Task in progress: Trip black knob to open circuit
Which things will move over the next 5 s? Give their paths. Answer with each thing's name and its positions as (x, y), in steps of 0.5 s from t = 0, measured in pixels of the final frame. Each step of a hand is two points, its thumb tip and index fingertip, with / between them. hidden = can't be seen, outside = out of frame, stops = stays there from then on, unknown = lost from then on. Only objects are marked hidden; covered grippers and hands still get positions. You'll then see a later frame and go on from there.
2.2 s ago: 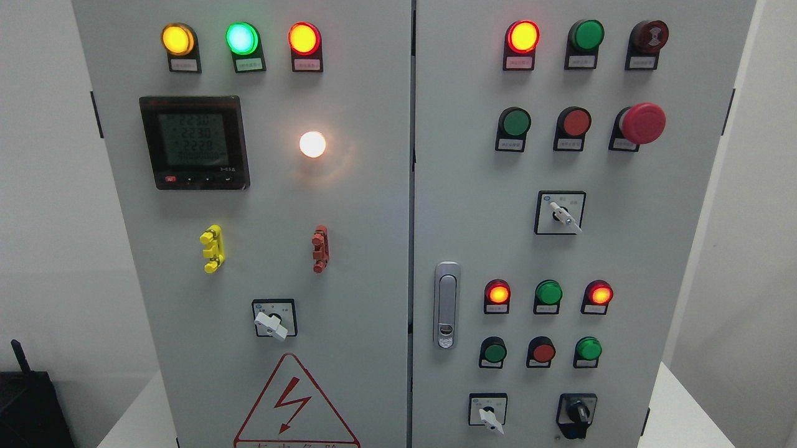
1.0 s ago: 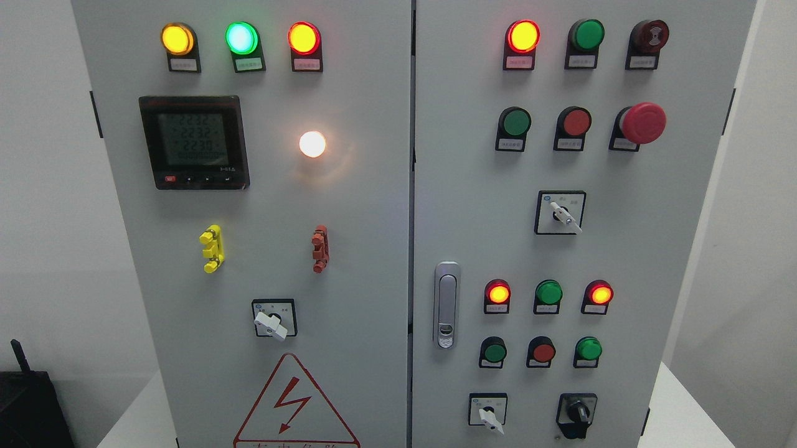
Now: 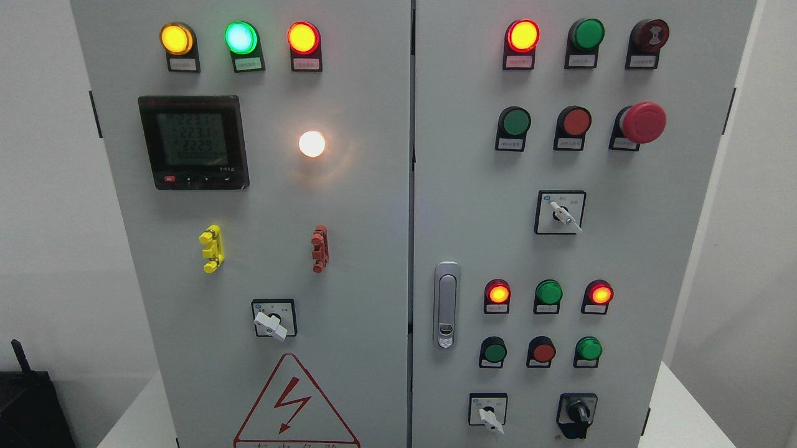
robot hand: outside outside outside outside outside outside outside (598, 447)/(605, 441) (590, 447)/(597, 436) (584, 447)/(591, 432) (581, 447)/(588, 432)

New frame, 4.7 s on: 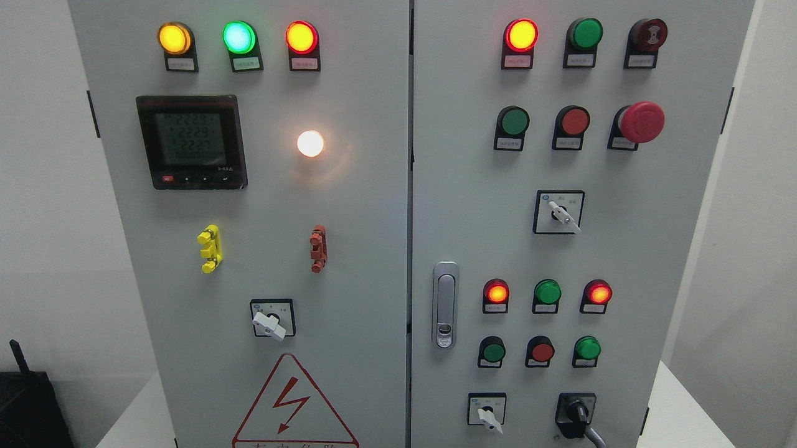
robot hand: (583, 447)/(589, 432) (580, 447)/(587, 432) (580, 447)/(586, 431) (579, 447)/(585, 431) (578, 447)/(584, 431) (577, 447)/(583, 432) (572, 447)/(578, 433) (569, 447)/(575, 434) (567, 447)/(572, 434) (570, 447)/(576, 434) (574, 447)/(581, 433)

